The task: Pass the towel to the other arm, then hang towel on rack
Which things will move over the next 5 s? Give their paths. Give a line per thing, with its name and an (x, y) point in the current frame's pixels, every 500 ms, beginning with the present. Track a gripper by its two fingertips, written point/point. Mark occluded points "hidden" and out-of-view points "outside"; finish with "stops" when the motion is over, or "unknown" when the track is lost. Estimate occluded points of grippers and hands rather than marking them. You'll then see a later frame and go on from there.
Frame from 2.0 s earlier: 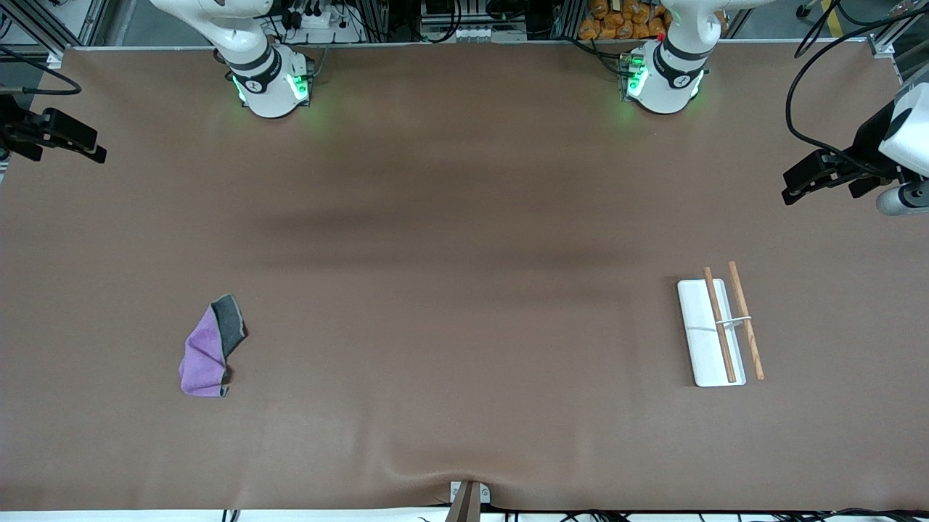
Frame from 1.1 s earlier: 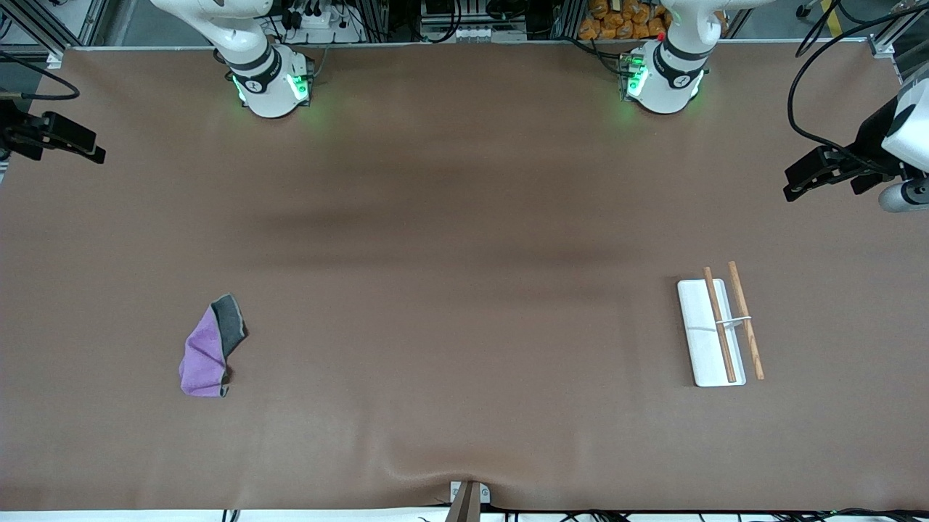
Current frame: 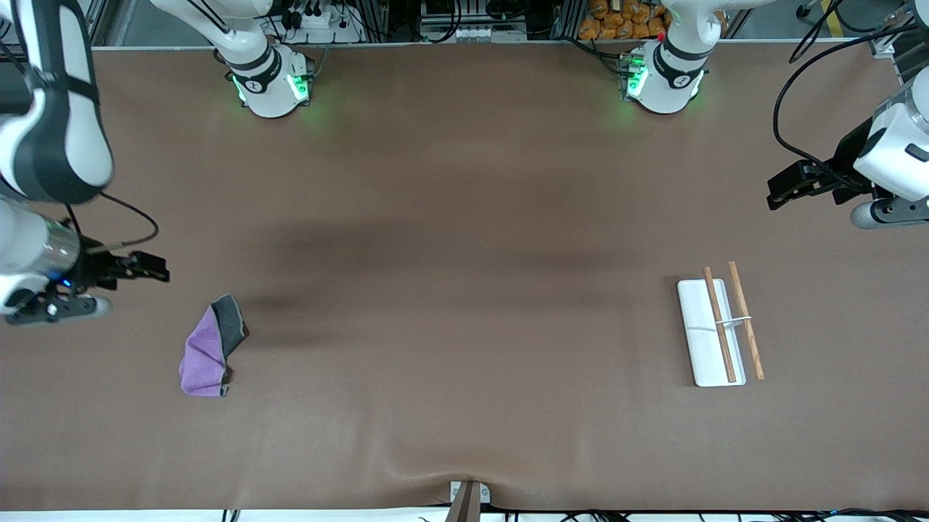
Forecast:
purple and grey towel: (212, 348) (212, 348) (212, 348) (212, 348) (212, 348) (212, 348) (212, 348) (212, 348) (203, 353) (200, 362) (229, 363)
robot's left gripper: (773, 205)/(833, 199) (770, 211)/(830, 206) (758, 224)/(816, 220) (752, 231)/(809, 227) (736, 243)/(793, 240) (729, 247)/(785, 245) (719, 247)/(774, 247) (712, 246)/(768, 245) (707, 245)/(763, 245) (709, 245)/(765, 245) (702, 246)/(757, 240)
robot's right gripper: (118, 285)/(167, 277) (151, 319)/(195, 311) (162, 323)/(205, 313) (162, 332)/(205, 316) (160, 355)/(201, 337) (168, 361)/(209, 343) (178, 360)/(213, 344) (193, 356)/(203, 351) (186, 360)/(187, 359) (183, 356)/(185, 356) (210, 350)/(212, 349)

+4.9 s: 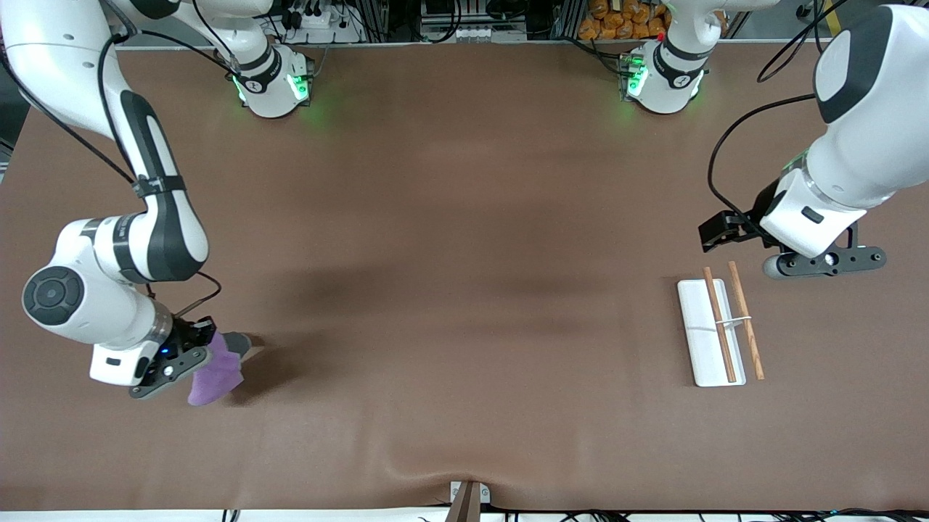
purple and grey towel: (216, 365) (301, 345) (398, 292) (469, 248) (509, 218) (506, 225) (495, 240) (492, 241) (489, 243) stops
robot's left gripper: (707, 246)/(762, 242) (679, 247)/(728, 235) (634, 273)/(675, 252) (582, 276)/(613, 244) (569, 273)/(593, 235) (561, 259)/(583, 221) (538, 259)/(556, 222) (527, 278)/(537, 239) (513, 277)/(522, 240) (505, 274)/(511, 244) (506, 268)/(507, 263)
robot's right gripper: (203, 351)/(204, 350) (286, 328)/(287, 327) (385, 281)/(386, 279) (479, 219)/(480, 218) (507, 195)/(508, 194) (505, 201)/(506, 200) (489, 220)/(490, 218) stops

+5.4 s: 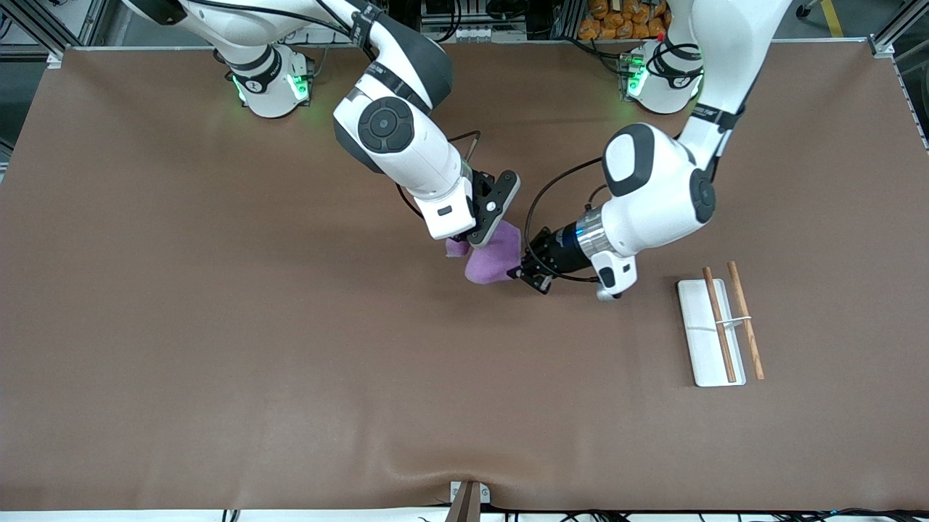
purple and grey towel: (489, 252) (545, 265) (601, 278) (645, 296) (677, 312) (712, 314) (724, 308) (727, 310) stops
robot's left gripper: (511, 273)/(511, 273) (563, 280)/(563, 280) (636, 284)/(637, 283) (667, 290)/(667, 290) (713, 296)/(714, 296) (747, 300)/(748, 300) (783, 301)/(784, 301) (790, 303)/(791, 303) (795, 307)/(796, 307) (808, 312)/(808, 312) (798, 315)/(817, 316)
robot's right gripper: (486, 222)/(487, 220) (482, 228)/(490, 214) (471, 239)/(494, 199) (437, 252)/(462, 213) (303, 290)/(340, 258) (159, 278)/(207, 257) (45, 218)/(109, 208) outside/(64, 175) (28, 175)/(86, 175) (26, 171)/(84, 171) (25, 166)/(83, 166)

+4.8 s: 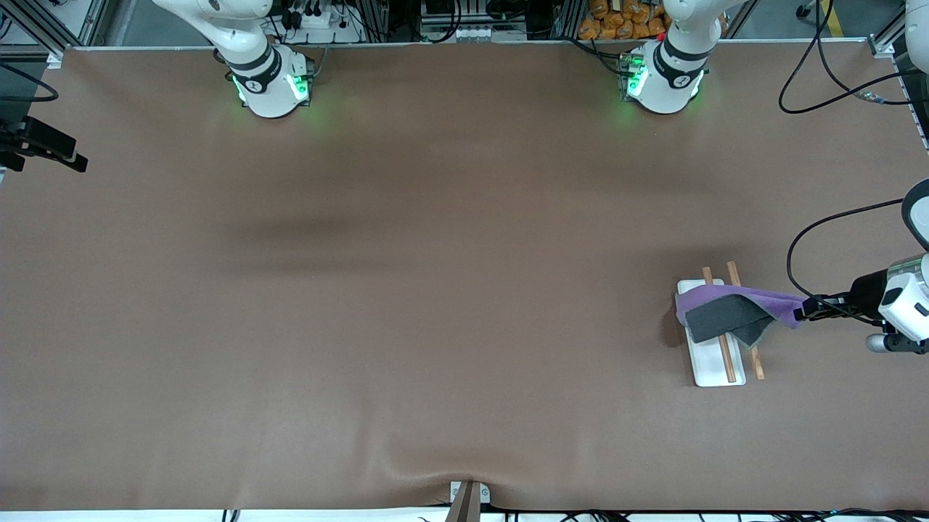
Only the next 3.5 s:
robot's left gripper: (799, 316)/(809, 316) (814, 310)/(851, 313) (840, 302)/(884, 303) (808, 269)/(863, 262) (818, 251)/(876, 244) (807, 221)/(872, 216) (787, 210)/(852, 204) (777, 186)/(839, 181)

